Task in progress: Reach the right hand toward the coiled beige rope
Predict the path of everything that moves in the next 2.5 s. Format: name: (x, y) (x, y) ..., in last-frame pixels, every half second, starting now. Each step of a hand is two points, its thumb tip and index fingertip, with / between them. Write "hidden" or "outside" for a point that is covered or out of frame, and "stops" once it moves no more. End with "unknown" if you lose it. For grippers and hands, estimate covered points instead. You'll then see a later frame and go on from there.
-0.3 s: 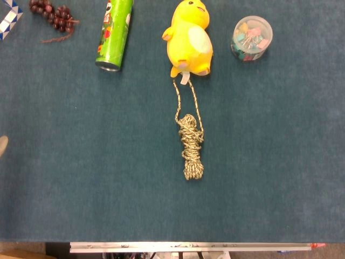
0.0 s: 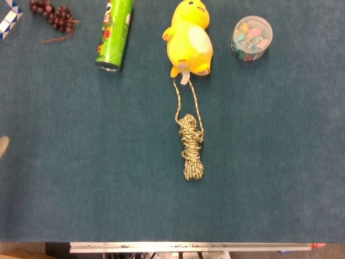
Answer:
right robot hand: outside outside (284, 128)/(258, 100) (222, 140)/(191, 118) (207, 159)/(172, 142) (204, 167)/(169, 153)

